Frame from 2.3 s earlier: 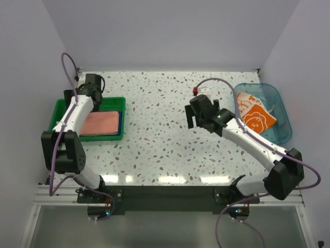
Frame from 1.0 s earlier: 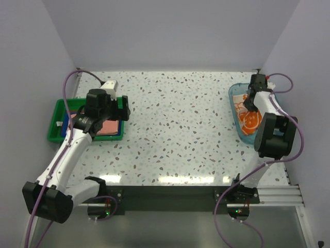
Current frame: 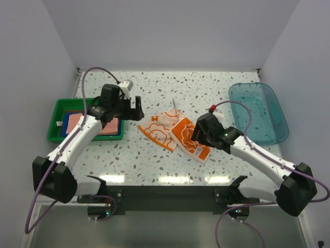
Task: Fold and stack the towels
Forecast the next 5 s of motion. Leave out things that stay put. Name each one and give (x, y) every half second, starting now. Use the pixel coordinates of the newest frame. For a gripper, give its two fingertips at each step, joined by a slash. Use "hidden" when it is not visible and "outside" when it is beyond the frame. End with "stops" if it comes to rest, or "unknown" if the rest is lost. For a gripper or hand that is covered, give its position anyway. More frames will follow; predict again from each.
orange and white patterned towel: (175, 134) (175, 134) (175, 134) (175, 125) (175, 119) (175, 117) (175, 120) (174, 125) (174, 129) (174, 130) (180, 131)
robot's left gripper: (128, 114)/(144, 116) (145, 130)/(157, 132) (147, 130)/(157, 131) (138, 119)/(149, 121) (133, 97)/(145, 103) (137, 92)/(153, 94) (131, 109)/(148, 111) (130, 113)/(148, 114) (139, 124)/(155, 126) (140, 128)/(155, 130) (139, 127)/(154, 130)
robot's right gripper: (192, 136)/(203, 140) (181, 139)/(192, 135) (183, 152)/(191, 147) (193, 139)/(193, 139) (217, 125)/(225, 129) (202, 129)/(207, 129) (200, 141)/(205, 141) (169, 154)/(176, 151) (173, 144)/(178, 141) (182, 140)/(183, 140) (213, 135)/(213, 135)

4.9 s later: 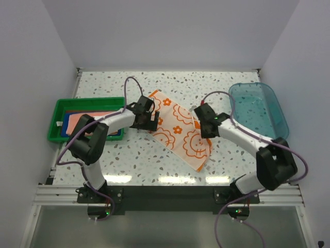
orange and white patterned towel: (179, 130) (185, 134) (183, 138) (180, 141) stops
robot's left gripper: (139, 128)/(154, 130) (138, 127)/(154, 129) (141, 120)/(156, 123) (146, 116)/(160, 120) (140, 102)/(155, 106) (139, 102)/(150, 104) stops
robot's right gripper: (207, 136)/(207, 136) (223, 136)/(231, 138) (201, 153)/(209, 152) (183, 183)/(189, 179) (178, 126)/(184, 124) (181, 99)/(184, 98) (177, 94)/(181, 93) (176, 95)/(180, 94) (177, 96)/(181, 94) (177, 97)/(181, 96) (181, 97)/(181, 97)

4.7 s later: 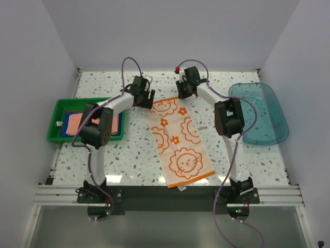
orange and white patterned towel: (178, 142) (178, 142) (178, 142) (178, 141) (173, 125) (171, 117) (171, 128) (171, 133) (171, 135) (171, 136) (172, 137)
robot's left gripper: (138, 103)/(150, 106) (142, 105)/(149, 106) (142, 104)/(148, 105) (148, 105)/(148, 105) (150, 80)/(150, 80) (148, 82)/(148, 82) (147, 103)/(147, 103) (147, 130)/(147, 130) (147, 127)/(147, 127) (149, 145)/(149, 145) (149, 136)/(149, 136)
robot's right gripper: (179, 97)/(181, 97) (181, 97)/(181, 97) (182, 97)/(182, 97) (184, 98)/(184, 98) (189, 80)/(189, 80) (190, 74)/(190, 74) (194, 101)/(194, 101) (193, 132)/(193, 132) (193, 127)/(193, 127) (194, 142)/(194, 142) (194, 134)/(194, 134)

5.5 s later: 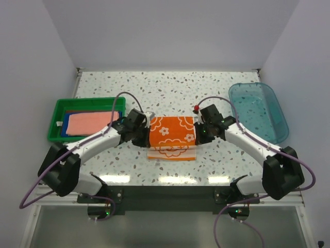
orange and white patterned towel: (172, 138) (172, 139) (172, 139) (172, 140) (171, 141) (171, 142) (171, 142) (171, 143) (171, 144) (170, 146) (171, 142)
robot's left gripper: (149, 146)/(149, 146) (150, 151)/(150, 151) (149, 150)/(150, 150) (148, 145)/(148, 145) (147, 148)/(147, 148) (144, 154)/(148, 155) (146, 146)/(152, 147) (150, 162)/(152, 163) (150, 141)/(157, 142) (152, 123)/(156, 124) (151, 123)/(155, 124)
robot's right gripper: (196, 143)/(196, 143) (195, 150)/(195, 150) (195, 149)/(195, 149) (195, 145)/(195, 145) (195, 150)/(195, 150) (194, 158)/(195, 157) (193, 157)/(195, 157) (192, 163)/(194, 163) (192, 143)/(194, 143) (190, 129)/(191, 129) (190, 123)/(192, 123)

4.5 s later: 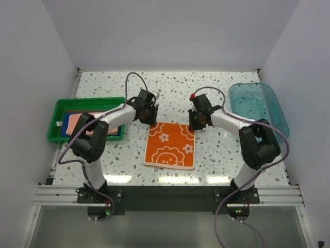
orange and white patterned towel: (170, 146) (171, 142) (171, 140) (171, 140) (172, 140) (172, 139) (172, 139) (172, 137) (173, 134) (174, 138) (175, 143)
robot's left gripper: (152, 123)/(156, 124) (151, 123)/(155, 124) (146, 103)/(156, 109) (147, 113)/(154, 119) (148, 115)/(154, 121) (148, 116)/(154, 121) (148, 119)/(152, 123) (149, 121)/(149, 121) (147, 115)/(147, 115) (151, 135)/(151, 135) (151, 146)/(151, 146)
robot's right gripper: (190, 129)/(191, 129) (190, 123)/(192, 123) (191, 110)/(195, 108) (190, 119)/(193, 117) (190, 119)/(191, 118) (191, 119)/(191, 119) (191, 119)/(191, 119) (191, 118)/(191, 118) (193, 109)/(193, 109) (199, 127)/(199, 127) (200, 137)/(200, 137)

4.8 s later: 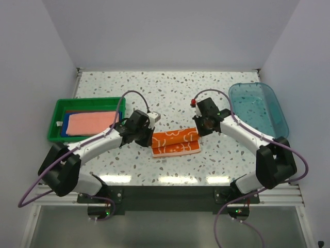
robot's left gripper: (151, 144)/(151, 144) (152, 147)/(152, 147) (153, 149)/(153, 149) (148, 154)/(156, 157) (156, 143)/(162, 145) (154, 159)/(158, 159) (151, 149)/(163, 151) (129, 132)/(145, 128) (121, 133)/(137, 127) (120, 130)/(136, 125) (126, 130)/(141, 125)
robot's right gripper: (200, 134)/(200, 134) (200, 139)/(200, 139) (201, 143)/(201, 143) (200, 145)/(203, 145) (196, 140)/(199, 139) (195, 150)/(198, 150) (196, 141)/(203, 141) (167, 156)/(176, 147) (158, 161)/(161, 153) (158, 160)/(160, 157) (159, 155)/(159, 155)

